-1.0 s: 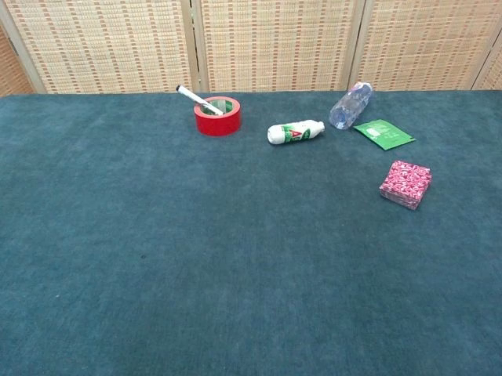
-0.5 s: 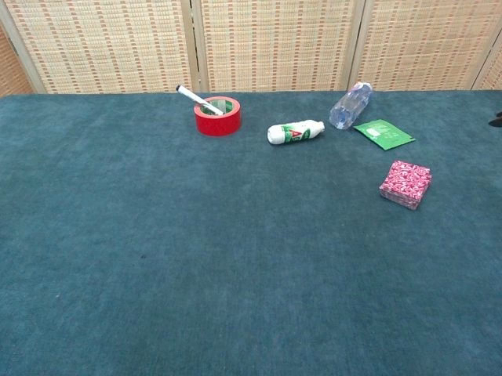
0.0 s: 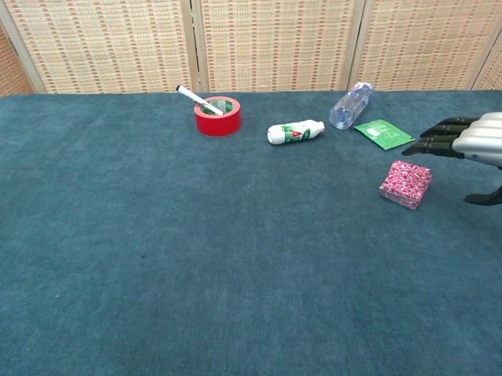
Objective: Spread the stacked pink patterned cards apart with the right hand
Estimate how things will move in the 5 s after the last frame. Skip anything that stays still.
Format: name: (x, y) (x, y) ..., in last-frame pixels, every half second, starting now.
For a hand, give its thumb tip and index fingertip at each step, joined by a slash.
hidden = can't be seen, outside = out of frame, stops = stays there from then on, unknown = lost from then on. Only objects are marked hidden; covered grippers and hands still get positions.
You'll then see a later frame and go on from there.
thin packet of pink patterned cards: (406, 181) (406, 181) (406, 181) (406, 181) (408, 183) (409, 182) (406, 176) (386, 187) (363, 219) (358, 233) (358, 233)
right robot hand: (465, 199)/(402, 154) (437, 201)/(381, 165) (425, 199)/(378, 172) (424, 196)/(384, 174) (426, 195)/(389, 176) (425, 194)/(389, 175) (421, 189)/(385, 168) (404, 200)/(363, 178) (383, 228)/(329, 199) (392, 228)/(328, 190) (420, 206)/(358, 165)

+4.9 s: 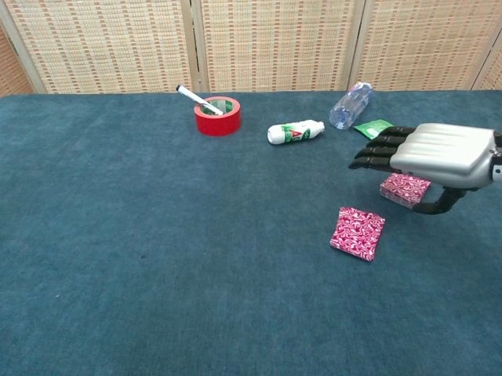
thick packet of pink patterned cards: (406, 186) (406, 186) (406, 186) (406, 186) (407, 186) (408, 186) (408, 181) (405, 179) (414, 205) (444, 255) (442, 255)
right robot hand: (413, 208)/(350, 167) (439, 200)/(380, 161) (431, 201)/(380, 167) (422, 200)/(380, 172) (421, 200)/(384, 178) (421, 200)/(387, 180) (421, 195)/(387, 174) (419, 193)/(382, 171) (435, 217)/(388, 194) (478, 259)/(416, 229) (489, 237)/(420, 184)

